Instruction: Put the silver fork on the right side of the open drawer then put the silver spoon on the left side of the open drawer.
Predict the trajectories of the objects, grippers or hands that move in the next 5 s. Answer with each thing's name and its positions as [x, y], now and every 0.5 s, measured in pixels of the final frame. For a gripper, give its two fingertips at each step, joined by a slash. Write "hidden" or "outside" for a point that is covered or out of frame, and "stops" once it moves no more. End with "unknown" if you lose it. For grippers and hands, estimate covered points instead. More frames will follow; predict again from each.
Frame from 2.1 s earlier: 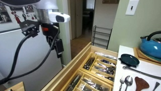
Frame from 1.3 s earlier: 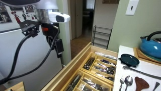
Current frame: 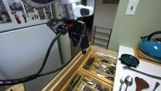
gripper: [84, 53]/[76, 47] [92, 54]/[83, 47] [96, 57]/[87, 50] [106, 64]/[93, 57] [112, 69]/[99, 61] [113, 70]/[100, 63] [118, 78]/[103, 69] [119, 85]/[104, 75] [122, 86]/[107, 76] [124, 89]/[111, 79] [124, 87]/[113, 80]

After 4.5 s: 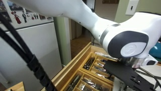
silver fork: [121, 84] [121, 84] [121, 84] [121, 84] [120, 85] [118, 83] [109, 75] [103, 70] [102, 70] [94, 70] [91, 76]
gripper: [124, 88]/[110, 79] [124, 88]/[113, 80] [123, 88]/[114, 82] [123, 89]/[116, 84] [121, 87]/[119, 86] [120, 84]/[118, 83] [112, 73]/[110, 71] [107, 71]/[106, 69] [106, 70]/[106, 69] [94, 70]/[94, 69] [93, 78]/[94, 76]

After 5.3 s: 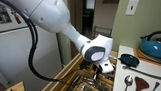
silver fork: [92, 80] [91, 83] [91, 83] stops
gripper: [94, 82]/[95, 81] [92, 85]/[93, 83] [93, 85]/[93, 84] [92, 84]/[93, 82] [95, 83]/[96, 75] [102, 81]/[99, 71] [104, 79]/[99, 70] [109, 80]/[100, 70] [117, 83]/[103, 73] outside/[111, 81] outside/[112, 80]

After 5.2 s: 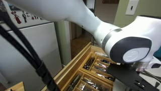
silver spoon: hidden hidden [122, 84] [119, 82] [109, 73] [102, 63] [101, 63] [100, 64] [100, 67] [102, 68] [104, 69]
gripper: [129, 90]/[115, 81] [128, 90]/[117, 83] [122, 84]/[120, 83] [120, 82]/[119, 82] [110, 71]/[109, 71] [102, 64]/[101, 63] [101, 64]/[101, 63] [100, 65]/[100, 64] [99, 68]/[99, 68] [103, 68]/[103, 68] [104, 68]/[104, 68]

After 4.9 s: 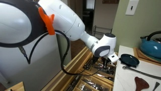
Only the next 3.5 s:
gripper: [104, 68]/[104, 68] [104, 69]/[104, 68] [104, 70]/[104, 68] [104, 69]/[105, 63] [102, 64]/[104, 58] [105, 64]/[103, 56] [105, 66]/[99, 58] [103, 66]/[96, 59]

